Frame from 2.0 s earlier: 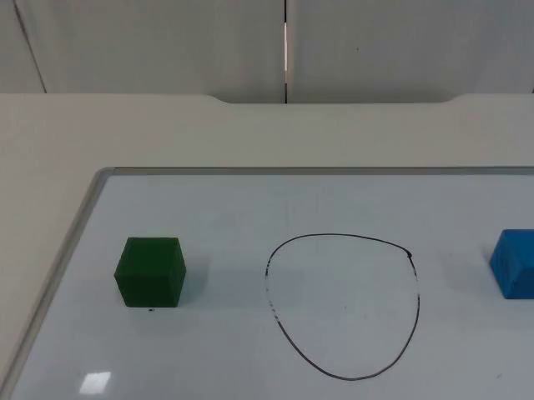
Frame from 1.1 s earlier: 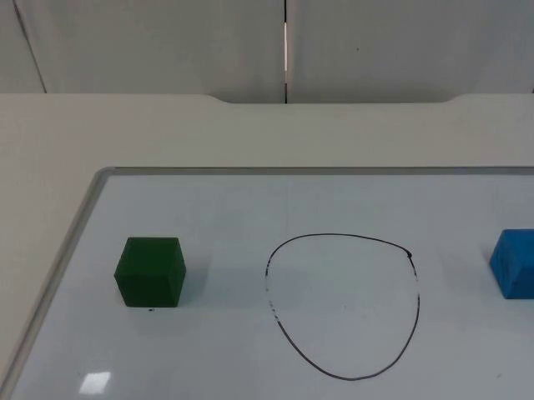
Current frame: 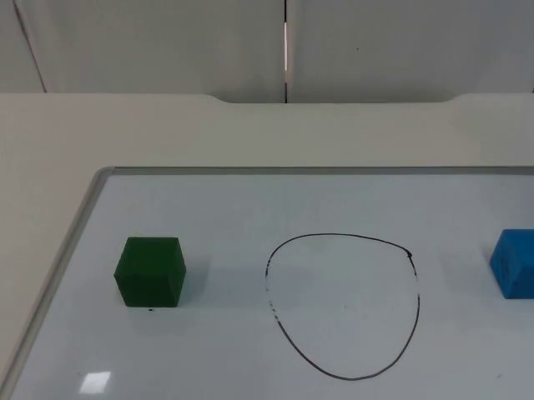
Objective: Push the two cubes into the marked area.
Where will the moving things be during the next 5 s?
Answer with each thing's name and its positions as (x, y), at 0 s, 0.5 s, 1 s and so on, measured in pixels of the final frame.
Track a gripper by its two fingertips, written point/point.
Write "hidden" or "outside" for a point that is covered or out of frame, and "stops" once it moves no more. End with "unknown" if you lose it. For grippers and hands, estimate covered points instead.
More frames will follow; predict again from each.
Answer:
green cube: (151, 272) (151, 272) (151, 272) (151, 272) (151, 272) (151, 272) (151, 272) (151, 272) (151, 272) (152, 272) (162, 274)
robot's left gripper: outside outside outside outside outside outside (27, 252)/(27, 252) (81, 253)/(81, 253) (106, 271)/(106, 271) (110, 277)/(110, 277) (137, 285)/(137, 285)

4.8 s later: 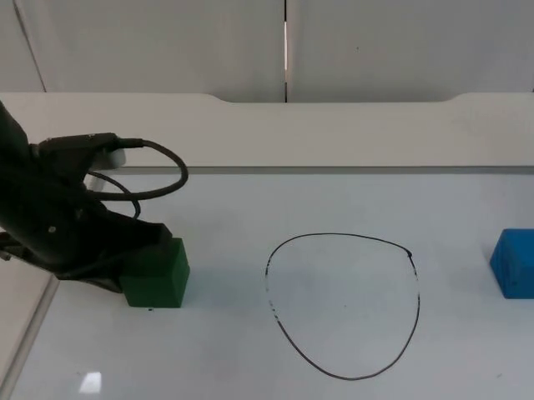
green cube: (154, 273) (173, 275) (186, 277) (203, 278) (220, 279) (222, 279) (235, 280) (248, 283) (261, 285) (271, 286) (281, 287)
robot's left gripper: (123, 283)/(123, 283) (142, 286)/(142, 286) (154, 289)/(154, 289) (168, 291)/(168, 291) (186, 295)/(186, 295) (189, 288)/(189, 288) (203, 287)/(203, 287) (221, 294)/(221, 294) (230, 295)/(230, 295) (238, 296)/(238, 296) (250, 292)/(250, 292)

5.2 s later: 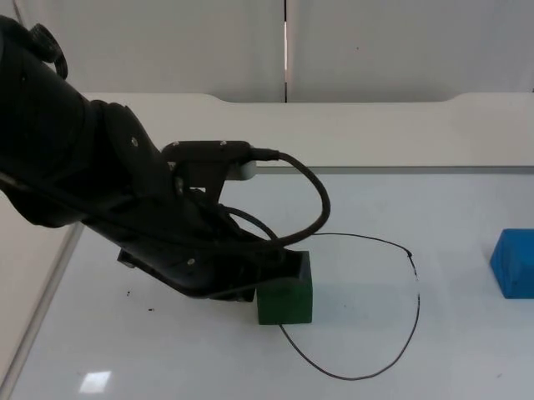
green cube: (285, 288) (290, 288) (295, 289) (300, 289) (313, 291) (326, 292) (332, 292) stops
robot's left gripper: (250, 292)/(250, 292) (259, 294)/(259, 294) (263, 294)/(263, 294) (264, 293)/(264, 293) (275, 300)/(275, 300) (294, 298)/(294, 298) (265, 243)/(265, 243) (31, 186)/(31, 186) outside outside outside

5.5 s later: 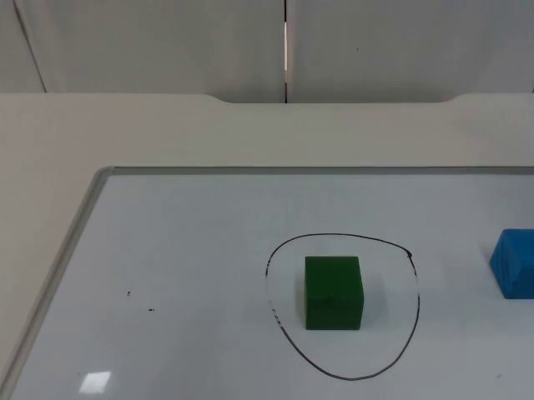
blue cube: (529, 263) (529, 263) (529, 263) (529, 263) (529, 263) (528, 263) (521, 264) (516, 264) (510, 264) (501, 266) (484, 268)

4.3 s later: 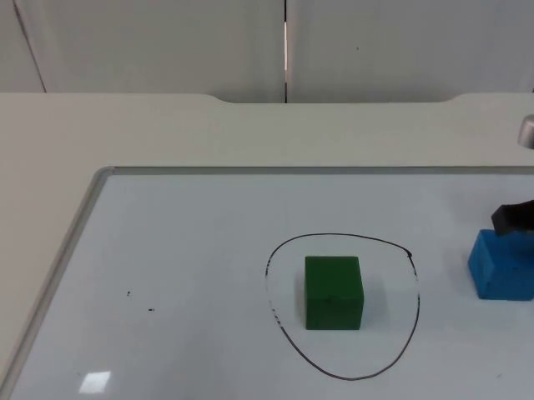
blue cube: (506, 265) (492, 267) (472, 269) (462, 269) (453, 269) (445, 268) (439, 267) (432, 266) (424, 266) (415, 267) (407, 268)
robot's right gripper: outside outside (530, 257)/(530, 257) (531, 262)/(531, 262) (532, 268)/(532, 268) (503, 273)/(503, 273) (496, 267)/(496, 267) (487, 248)/(487, 248) (471, 246)/(471, 246) (465, 244)/(465, 244) (455, 243)/(455, 243)

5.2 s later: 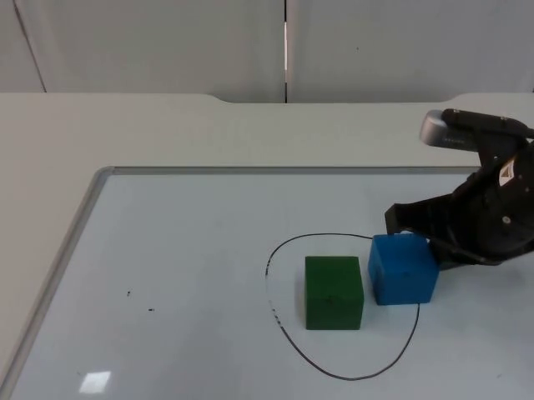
blue cube: (403, 268) (395, 270) (385, 272) stops
robot's right gripper: (455, 242)/(455, 242) (445, 241)/(445, 241) (436, 243)/(436, 243) (469, 217)/(469, 217) outside outside outside outside outside outside outside

